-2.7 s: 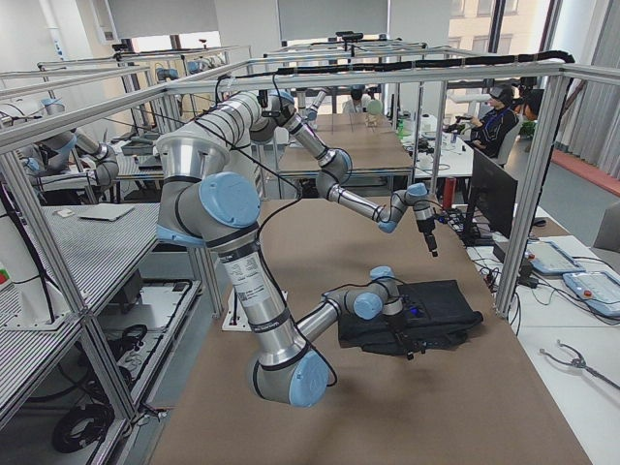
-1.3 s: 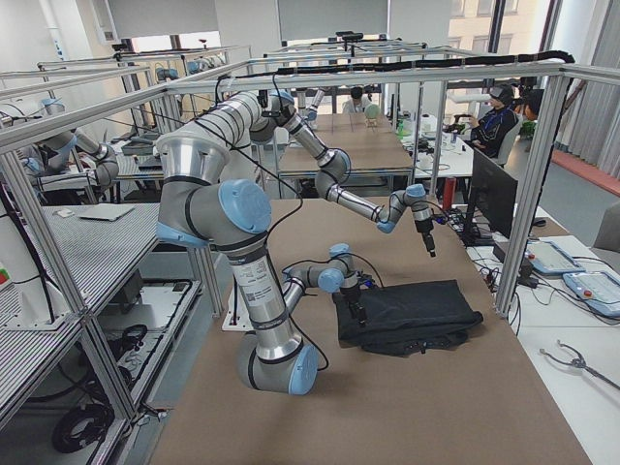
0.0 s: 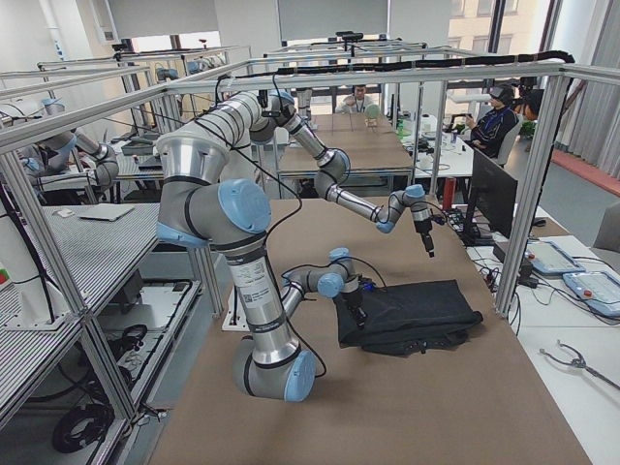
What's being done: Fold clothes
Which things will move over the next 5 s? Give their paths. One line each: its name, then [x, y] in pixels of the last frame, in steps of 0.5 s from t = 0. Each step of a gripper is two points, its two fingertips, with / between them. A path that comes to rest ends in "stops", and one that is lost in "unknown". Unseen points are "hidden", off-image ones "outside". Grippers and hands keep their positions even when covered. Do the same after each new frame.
left gripper: [361, 328]/[364, 325] [368, 330]/[371, 327] [375, 331]/[378, 328] [382, 333]/[385, 330] [390, 339]/[393, 336] [403, 352]/[408, 349] [414, 359]/[422, 356] [422, 341]/[427, 338] [430, 325]/[433, 322] [439, 338]/[442, 335] [447, 352]/[450, 348]

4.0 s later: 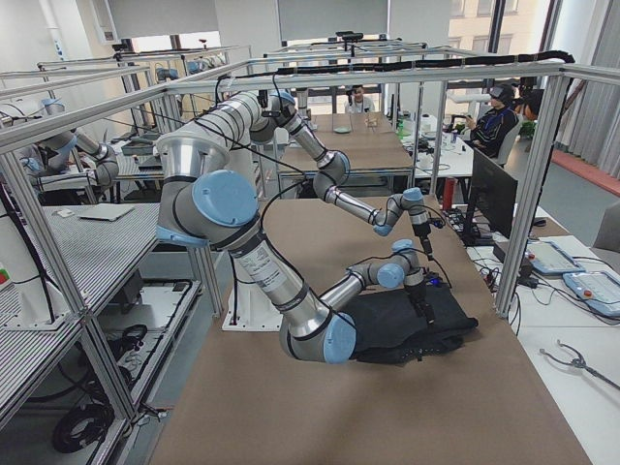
left gripper: [430, 325]/[433, 322] [439, 338]/[441, 335] [447, 351]/[450, 348] [447, 348]/[449, 344] [444, 340]/[447, 337] [442, 336]/[445, 334] [442, 337]/[445, 334] [441, 338]/[444, 335] [440, 338]/[443, 335] stops
right gripper: [429, 261]/[432, 260] [429, 261]/[432, 260] [429, 261]/[432, 260] [414, 268]/[417, 267] [395, 277]/[398, 276] [382, 283]/[386, 282] [377, 287]/[381, 286] [373, 290]/[377, 289] [372, 288]/[376, 287] [374, 282]/[378, 281] [377, 275]/[380, 274]

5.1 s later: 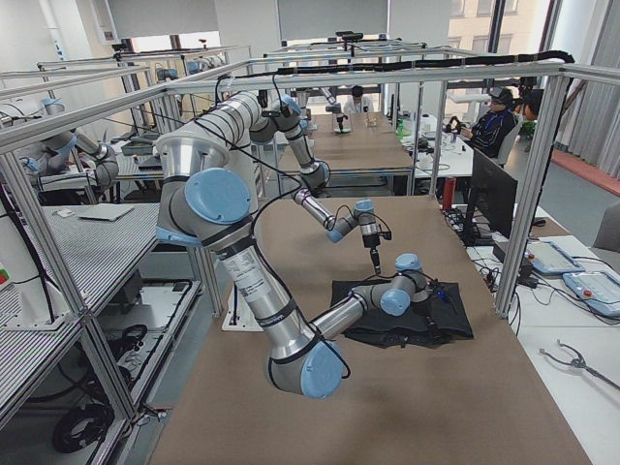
left gripper: [435, 339]/[438, 336] [390, 335]/[393, 332] [353, 332]/[356, 328] [340, 332]/[344, 327] [339, 332]/[343, 327] [338, 333]/[343, 327] [338, 333]/[343, 327] [338, 333]/[343, 327] [336, 338]/[345, 333] stops
right gripper: [377, 274]/[380, 273] [361, 268]/[366, 268] [345, 266]/[352, 268] [334, 273]/[342, 275] [335, 277]/[343, 279] stops

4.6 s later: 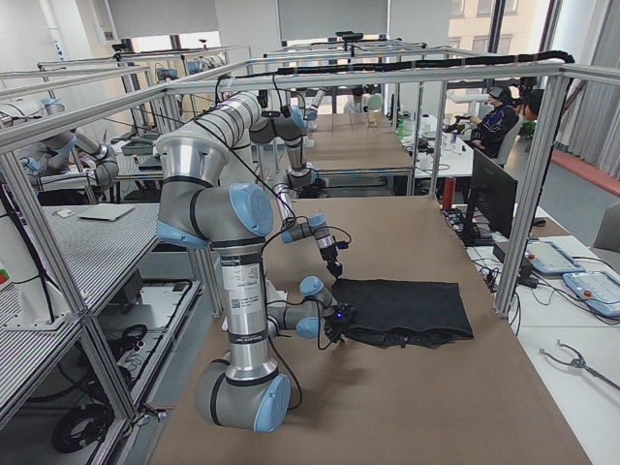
black garment: [401, 313] [401, 313] [401, 312] [401, 312] [401, 311] [398, 311] [377, 308] [378, 308] [378, 307] [380, 308] [383, 311]
left gripper: [337, 343]/[346, 339] [339, 339]/[346, 336] [340, 336]/[346, 333] [342, 332]/[346, 330] [342, 330]/[346, 328] [339, 325]/[343, 323] [321, 311]/[325, 309] [338, 307]/[342, 305] [356, 303]/[360, 300] [372, 304]/[376, 301] [385, 309]/[389, 306]
right gripper: [337, 279]/[340, 279] [337, 279]/[340, 279] [337, 279]/[340, 279] [337, 279]/[340, 279] [337, 277]/[339, 277] [334, 272]/[337, 272] [321, 255]/[324, 255] [340, 251]/[344, 251] [361, 247]/[365, 246] [378, 250]/[382, 249] [392, 259]/[397, 257]

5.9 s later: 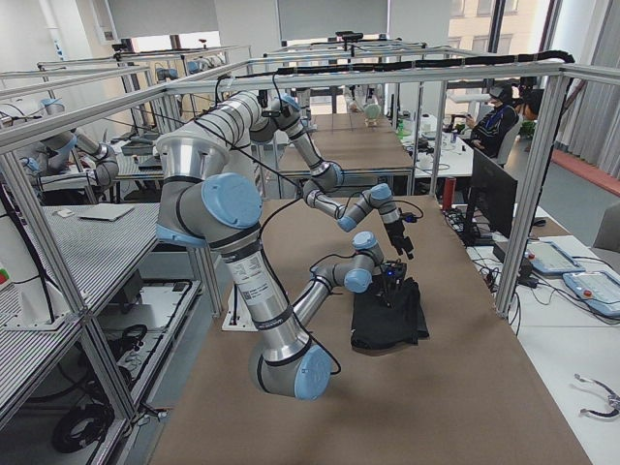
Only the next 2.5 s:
left gripper: [388, 306]/[400, 299] [395, 322]/[402, 317] [408, 348]/[411, 345] [439, 405]/[443, 402] [472, 451]/[478, 447] [493, 463]/[502, 463]
right gripper: [401, 255]/[412, 259] [406, 255]/[412, 255] [410, 249]/[413, 247] [408, 224]/[411, 223] [400, 192]/[403, 191] [389, 165]/[392, 165]

